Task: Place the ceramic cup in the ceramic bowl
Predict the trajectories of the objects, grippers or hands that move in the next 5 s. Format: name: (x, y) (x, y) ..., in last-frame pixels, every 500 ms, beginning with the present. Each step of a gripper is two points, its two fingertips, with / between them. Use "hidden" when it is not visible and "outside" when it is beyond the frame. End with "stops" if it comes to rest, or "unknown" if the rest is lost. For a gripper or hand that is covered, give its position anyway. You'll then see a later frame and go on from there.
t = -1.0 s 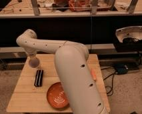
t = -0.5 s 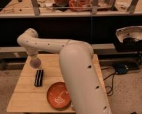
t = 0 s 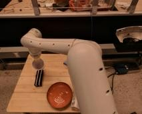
white ceramic cup: (38, 65) (40, 66) (44, 68) (47, 70) (51, 73) (54, 76) (56, 79) (57, 82) (59, 85) (60, 87) (61, 87)
robot's right gripper: (36, 62)/(36, 61) (39, 63)/(39, 62) (42, 64)/(42, 63) (46, 66)/(46, 65) (50, 69)/(50, 68) (54, 72)/(54, 71) (56, 74)/(56, 72) (57, 77)/(57, 76) (58, 80)/(58, 78) (59, 82)/(60, 80) (60, 83)/(60, 81)

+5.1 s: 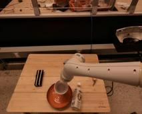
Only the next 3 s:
robot's right gripper: (60, 83)/(60, 81) (61, 84)/(61, 81) (61, 85)/(61, 81) (61, 86)/(61, 81) (60, 87)/(61, 81) (60, 86)/(60, 82) (60, 89)/(61, 80)

